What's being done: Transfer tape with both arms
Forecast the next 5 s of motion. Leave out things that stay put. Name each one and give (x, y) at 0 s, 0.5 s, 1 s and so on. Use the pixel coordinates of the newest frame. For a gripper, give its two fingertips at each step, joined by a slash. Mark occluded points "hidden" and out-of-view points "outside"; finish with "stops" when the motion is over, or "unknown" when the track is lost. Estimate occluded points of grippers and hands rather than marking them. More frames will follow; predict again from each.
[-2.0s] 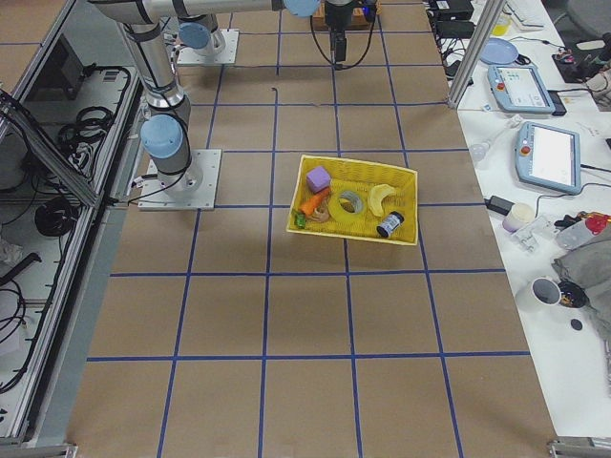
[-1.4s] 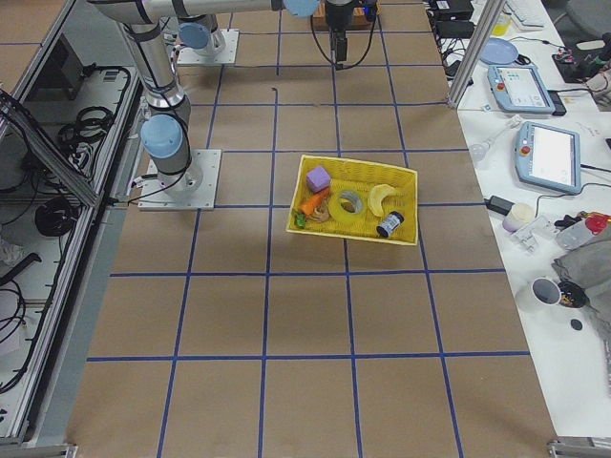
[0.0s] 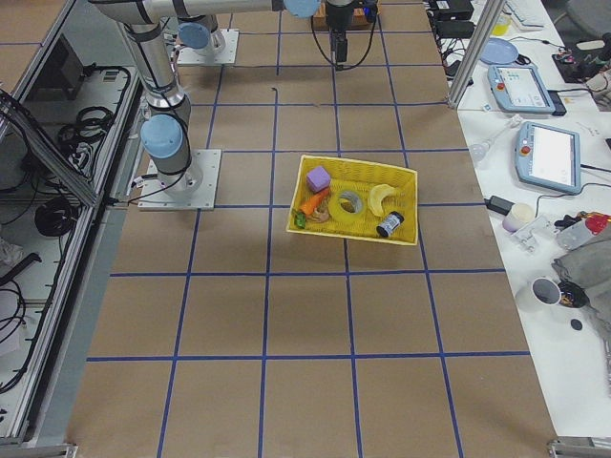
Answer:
yellow tape roll: (347, 206) (347, 206) (347, 206) (347, 206) (347, 206) (347, 206) (347, 206) (347, 206) (348, 204) (349, 201) (352, 171)
robot's right gripper: (335, 52)/(339, 70) (335, 52)/(339, 70) (335, 52)/(339, 71) (337, 56)/(340, 74) (342, 72)/(344, 92) (344, 122)/(352, 144) (334, 170)/(347, 191) (330, 182)/(342, 201) (331, 187)/(340, 201) (335, 191)/(338, 196) (350, 158)/(353, 162)

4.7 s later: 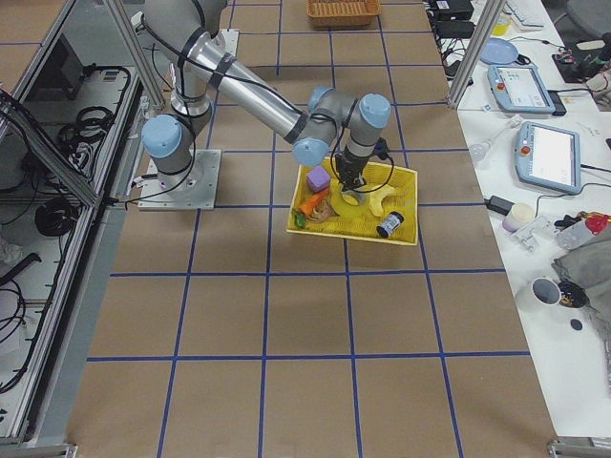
yellow tape roll: (349, 200) (354, 149) (355, 110) (350, 102) (344, 94) (349, 96) (355, 97) (360, 98) stops
robot's left gripper: outside/(320, 1) outside/(320, 1) outside/(320, 1) outside/(319, 1) outside/(319, 1) outside/(319, 1) outside/(319, 1) outside/(319, 1) outside/(320, 1) outside/(327, 4) (340, 15)/(341, 25)
robot's right gripper: (341, 184)/(344, 189) (354, 133)/(356, 137) (350, 93)/(352, 97) (340, 82)/(343, 86) (337, 83)/(339, 87) (348, 81)/(350, 84) (353, 85)/(356, 88) (352, 85)/(358, 91) (352, 64)/(363, 77) (333, 47)/(343, 62) (327, 46)/(331, 64)

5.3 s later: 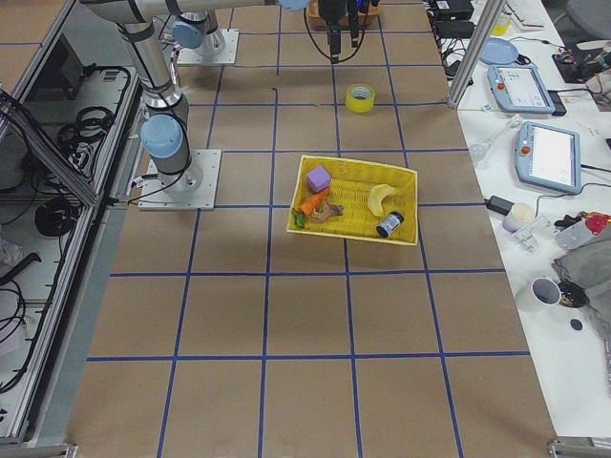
yellow tape roll: (360, 98) (360, 98) (360, 98) (360, 94) (357, 64) (355, 33) hidden hidden hidden hidden hidden
robot's left gripper: (350, 32)/(351, 42) (361, 64)/(363, 73) (357, 83)/(359, 93) (355, 86)/(356, 93) (355, 81)/(355, 84) (360, 37)/(360, 40) outside outside outside outside/(339, 3) outside

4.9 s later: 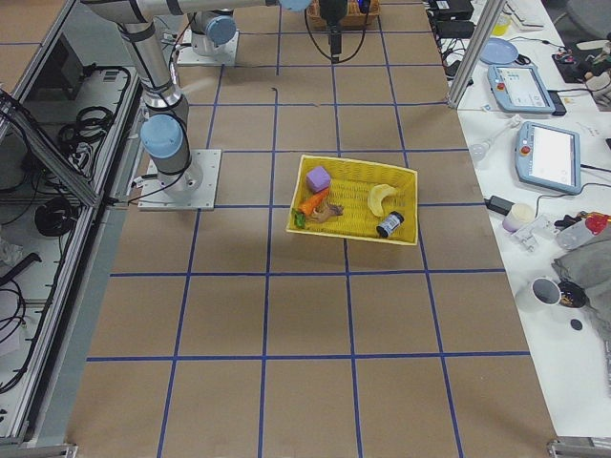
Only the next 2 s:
robot's left gripper: outside outside outside outside/(323, 0) outside/(317, 5)

